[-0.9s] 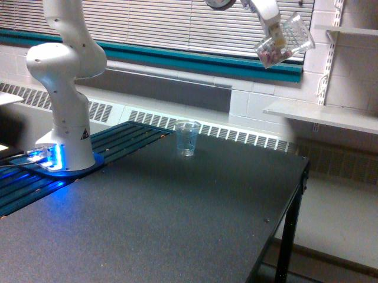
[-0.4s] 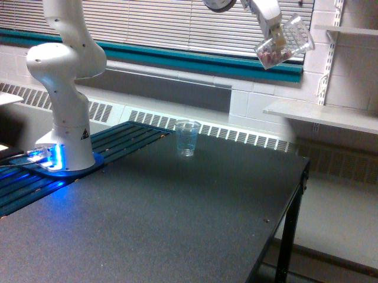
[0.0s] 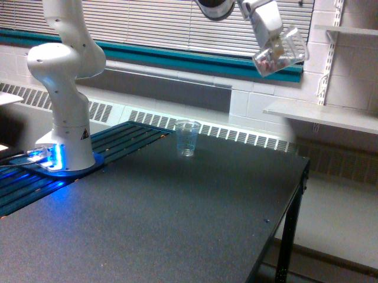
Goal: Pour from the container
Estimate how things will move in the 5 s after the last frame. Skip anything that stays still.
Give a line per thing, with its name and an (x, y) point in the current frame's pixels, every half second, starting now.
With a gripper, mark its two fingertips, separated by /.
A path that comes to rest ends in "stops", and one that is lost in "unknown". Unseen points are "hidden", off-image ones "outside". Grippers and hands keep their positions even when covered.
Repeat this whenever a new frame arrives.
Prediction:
clear glass container: (281, 52) (268, 65) (248, 61) (226, 70) (207, 74) (195, 81) (183, 87) (172, 94) (170, 100) (170, 106) (172, 109)
colorful beads: (267, 67) (253, 77) (237, 71) (216, 78) (197, 83) (185, 89) (173, 95) (163, 100) (161, 106) (161, 111) (164, 114)
gripper: (278, 59)/(277, 59) (264, 70)/(263, 71) (246, 66)/(245, 66) (224, 73)/(223, 74) (206, 79)/(205, 79) (191, 85)/(190, 85) (178, 93)/(177, 93) (172, 97)/(171, 98) (170, 103)/(168, 103) (168, 109)/(167, 109) (171, 111)/(169, 111)

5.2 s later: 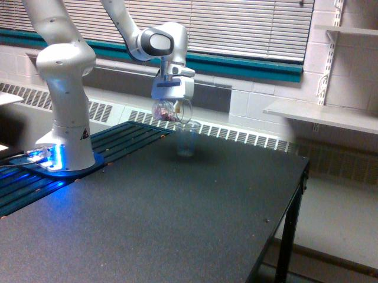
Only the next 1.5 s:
colorful beads: (165, 114) (171, 116) (182, 121) (191, 150)

